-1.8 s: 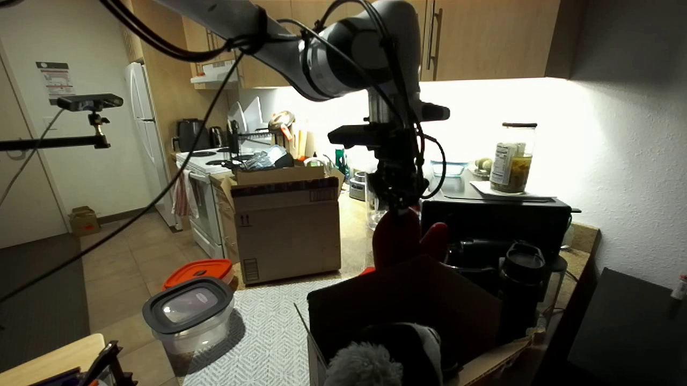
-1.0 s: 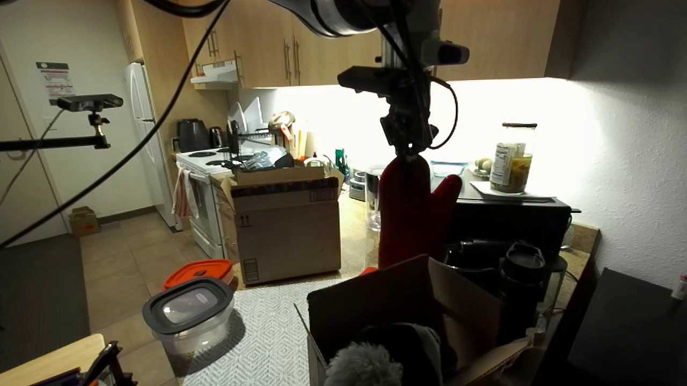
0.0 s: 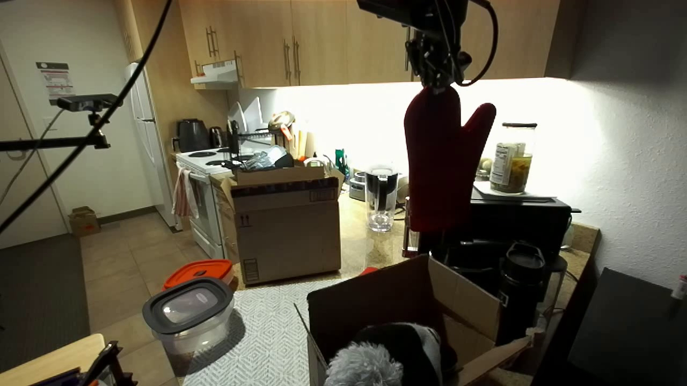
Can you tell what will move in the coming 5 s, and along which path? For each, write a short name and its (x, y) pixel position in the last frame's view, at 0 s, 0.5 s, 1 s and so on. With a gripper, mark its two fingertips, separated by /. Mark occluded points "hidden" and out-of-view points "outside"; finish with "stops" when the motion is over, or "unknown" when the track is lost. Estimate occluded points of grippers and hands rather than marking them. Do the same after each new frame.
red oven mitt: (442, 158) (452, 147) (450, 153) (451, 152) (452, 154) (452, 159) (460, 167) (468, 175) (456, 179) (428, 179) (411, 186)
gripper: (433, 105)/(430, 103) (441, 89)/(438, 88) (446, 89)/(441, 87) (453, 82)/(447, 80) (463, 77)/(457, 75) (457, 78)/(450, 76) (471, 76)/(463, 74) (494, 79)/(485, 78) (487, 85)/(478, 84) (459, 84)/(450, 83) (425, 88)/(417, 87)

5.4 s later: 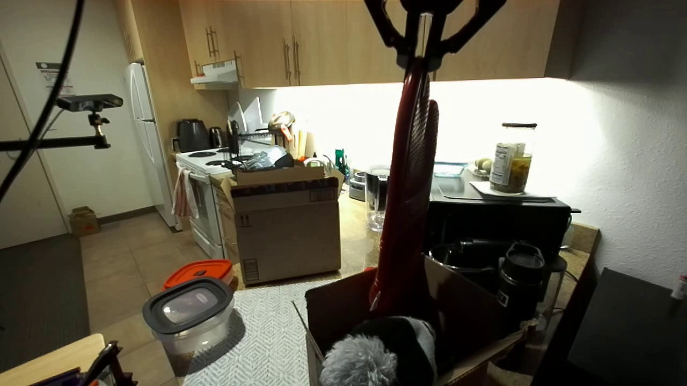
red oven mitt: (408, 193) (412, 201) (418, 202) (418, 217) (415, 233) (406, 249) (402, 264) (404, 278) (406, 291) (404, 298) (401, 304)
gripper: (418, 95)/(409, 94) (427, 99)/(418, 97) (432, 98)/(423, 96) (432, 115)/(423, 114) (426, 133)/(418, 131) (409, 154)/(402, 153) (399, 178)/(393, 177) (402, 199)/(396, 198) (403, 220)/(398, 219) (402, 236)/(396, 235) (396, 247)/(390, 247)

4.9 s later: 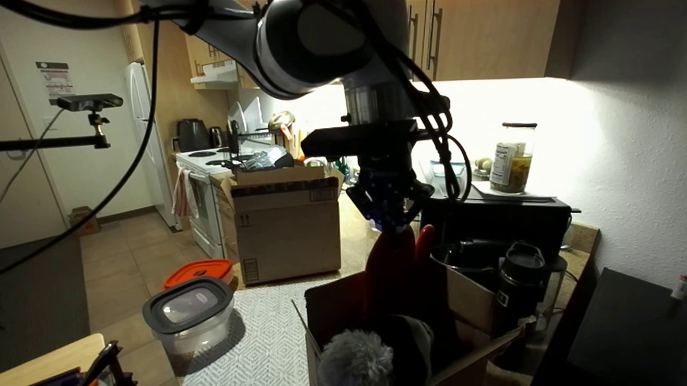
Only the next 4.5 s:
gripper: (396, 246)/(391, 245) (396, 255)/(390, 254) (406, 257)/(380, 253) (413, 227)/(366, 219) (380, 193)/(332, 186) (340, 195)/(296, 190) (321, 207)/(282, 203) (311, 213)/(281, 206) (307, 208)/(285, 200) (307, 208)/(287, 199)

